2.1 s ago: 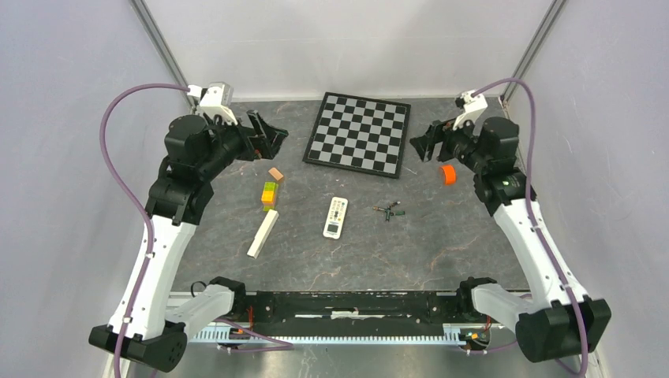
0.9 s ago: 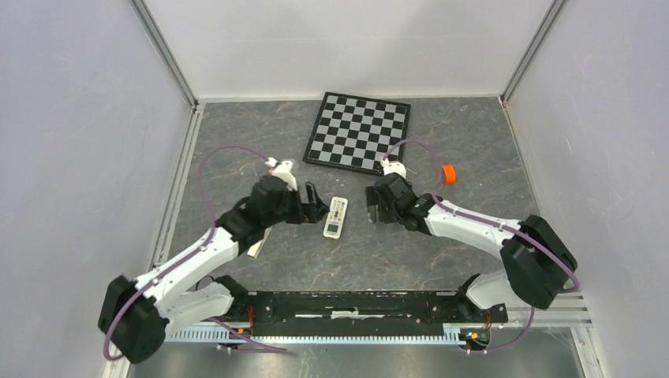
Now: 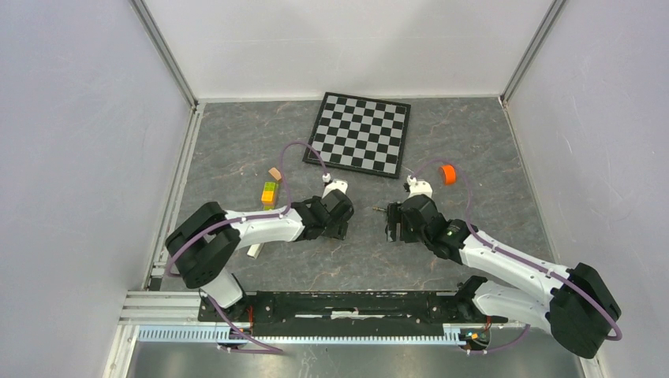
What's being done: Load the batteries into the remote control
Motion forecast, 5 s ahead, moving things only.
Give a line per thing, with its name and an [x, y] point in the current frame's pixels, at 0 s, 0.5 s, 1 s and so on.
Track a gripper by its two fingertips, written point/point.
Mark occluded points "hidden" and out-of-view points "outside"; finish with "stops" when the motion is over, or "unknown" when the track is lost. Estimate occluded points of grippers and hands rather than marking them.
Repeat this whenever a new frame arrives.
white remote control: [336, 217] [347, 219] [360, 213] [366, 203] [371, 194] [367, 203] [362, 207] [358, 210] [353, 218] [352, 234] [356, 249]
grey battery cover: hidden hidden hidden hidden hidden hidden hidden hidden [358, 216] [360, 233] [364, 249]
robot's left gripper: [323, 225]/[342, 229] [336, 230]/[350, 235] [354, 216]/[363, 217] [367, 210]/[373, 207] [355, 203]/[371, 202] [334, 204]/[353, 215] [341, 214]/[357, 223] [338, 212]/[351, 218] [339, 219]/[344, 221] [347, 239]/[351, 240] [349, 254]/[353, 253]
robot's right gripper: [387, 229]/[412, 227] [387, 225]/[413, 224] [373, 191]/[391, 195] [366, 186]/[372, 194] [366, 182]/[368, 189] [359, 191]/[365, 203] [356, 196]/[360, 209] [350, 201]/[354, 214] [347, 204]/[359, 224] [363, 222]/[378, 220] [366, 243]/[377, 240]

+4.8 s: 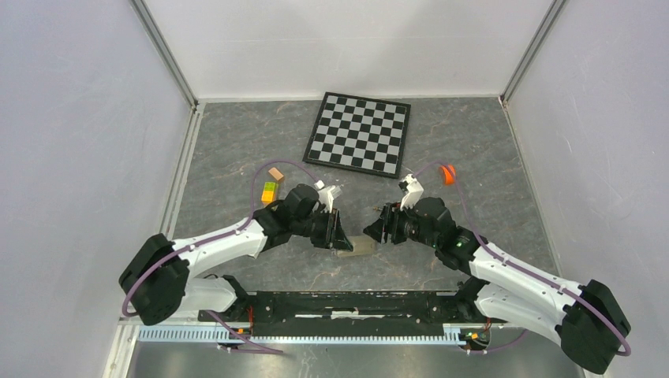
white remote control: [354, 245] [359, 253] [360, 253] [359, 253] [359, 253] [358, 253] [356, 253] [354, 246] [350, 228] [333, 209] [345, 219]
grey battery cover: [363, 245] [365, 253] [366, 253] [366, 253] [365, 253] [365, 253] [364, 254] [363, 246] [365, 228] [385, 215] [384, 214]
robot's left gripper: [348, 247]/[352, 248] [350, 253]/[354, 253] [352, 253]/[356, 252] [351, 253]/[355, 252] [351, 253]/[355, 252] [351, 255]/[354, 254] [349, 254]/[353, 253] [346, 249]/[350, 247] [342, 226]/[347, 225] [331, 210]/[337, 210] [338, 221]/[343, 222]
robot's right gripper: [364, 230]/[377, 226] [369, 251]/[379, 249] [371, 254]/[376, 253] [371, 252]/[376, 251] [368, 252]/[373, 252] [368, 254]/[372, 254] [368, 254]/[372, 254] [368, 248]/[372, 248] [369, 228]/[374, 228] [382, 227]/[389, 229] [371, 223]/[390, 216]

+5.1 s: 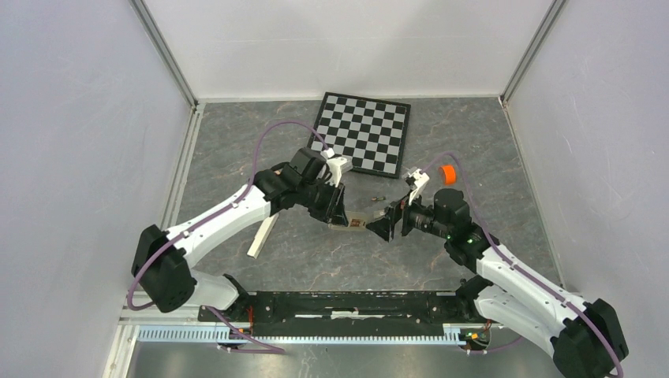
white remote control: [348, 221] [353, 235] [347, 238] [343, 232] [343, 203] [350, 195] [348, 196] [329, 199] [321, 198] [326, 207] [326, 207]
robot's left gripper: [343, 221]/[347, 223] [342, 230]/[344, 235] [338, 236]/[338, 242] [336, 228]/[337, 241] [343, 186]/[357, 201] [349, 174]/[355, 179] [354, 175]/[356, 176] [328, 180]/[333, 180] [322, 179]/[327, 180] [332, 190]/[334, 193] [332, 189]/[335, 192]
robot's right gripper: [367, 225]/[383, 210] [359, 251]/[359, 224] [354, 248]/[352, 238] [349, 242]/[348, 236] [348, 214]/[349, 209] [350, 204]/[351, 201] [351, 204]/[351, 200] [368, 191]/[382, 189] [369, 192]/[383, 181] [373, 201]/[378, 190] [376, 202]/[380, 193]

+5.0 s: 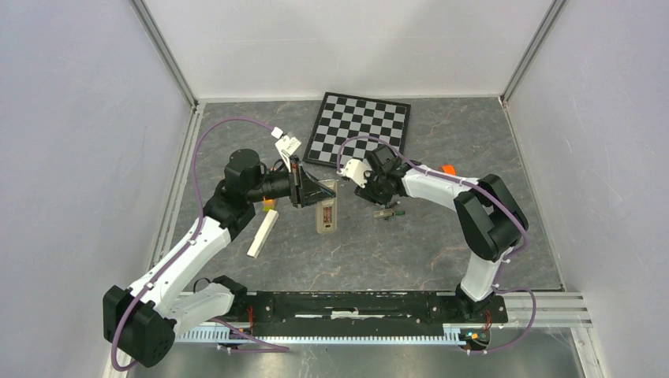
white remote control: [326, 207] [326, 205] [325, 200] [328, 194] [305, 197] [282, 200] [262, 205] [253, 208] stops
robot's left gripper: [332, 189]/[335, 192] [332, 189]/[335, 192] [326, 180]/[330, 181] [324, 174]/[328, 174] [318, 179]/[323, 177] [274, 178]/[280, 175] [249, 181]/[256, 178] [237, 183]/[244, 180] stops
robot's right gripper: [376, 202]/[380, 193] [379, 193]/[380, 192] [379, 184]/[379, 184] [361, 173]/[361, 173] [351, 177]/[351, 176] [328, 197]/[340, 191] [295, 197]/[311, 191] [285, 199]/[300, 194] [279, 199]/[297, 194] [275, 195]/[292, 190] [290, 197]/[296, 195]

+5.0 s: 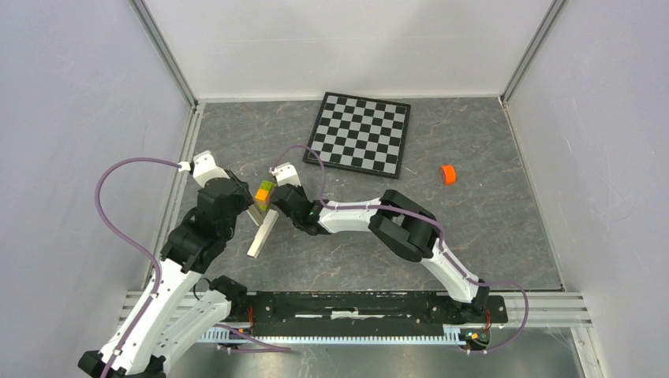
white remote control: [251, 211] [251, 211] [253, 210] [261, 209] [284, 207] [299, 206] [301, 204] [302, 205] [314, 207] [324, 201] [326, 200]
small dark battery: hidden hidden hidden hidden hidden hidden hidden hidden hidden [346, 189] [335, 199]
robot's left gripper: [237, 186]/[244, 183] [238, 187]/[245, 183] [239, 186]/[246, 183] [240, 186]/[247, 183] [264, 181]/[271, 180] [299, 187]/[304, 187] [300, 185]/[306, 186] [302, 186]/[307, 187] [310, 190]/[314, 189] [319, 182]/[322, 181] [321, 182]/[325, 180]
robot's right gripper: [290, 197]/[296, 194] [281, 196]/[294, 189] [282, 188]/[296, 181] [283, 182]/[287, 179] [319, 199]/[320, 198] [356, 228]/[358, 227] [355, 230]/[358, 227] [351, 228]/[352, 228] [364, 219]/[365, 219] [348, 191]/[349, 190] [332, 195]/[333, 194]

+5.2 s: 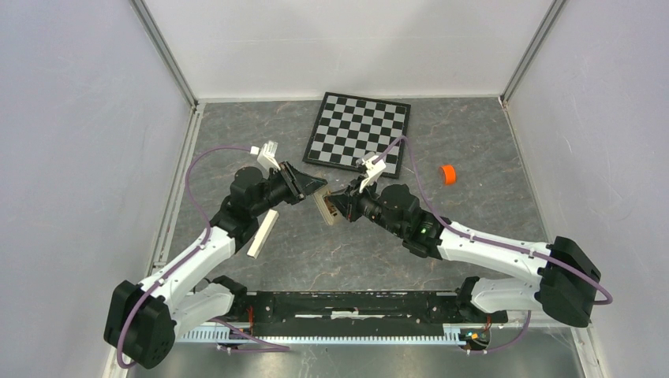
white remote control: [326, 200] [327, 202] [326, 205] [326, 204] [327, 200] [327, 191] stops
robot's left gripper: [322, 182]/[325, 180] [324, 184]/[328, 181] [324, 186]/[327, 184] [324, 185]/[328, 183] [323, 182]/[326, 180] [322, 171]/[325, 169] [323, 169]/[326, 167] stops
robot's right gripper: [329, 195]/[330, 194] [329, 194]/[331, 193] [327, 200]/[332, 196] [325, 203]/[341, 193] [337, 184]/[354, 185] [340, 196]/[350, 208] [328, 191]/[333, 207] [325, 184]/[328, 201] [325, 184]/[327, 199] stops

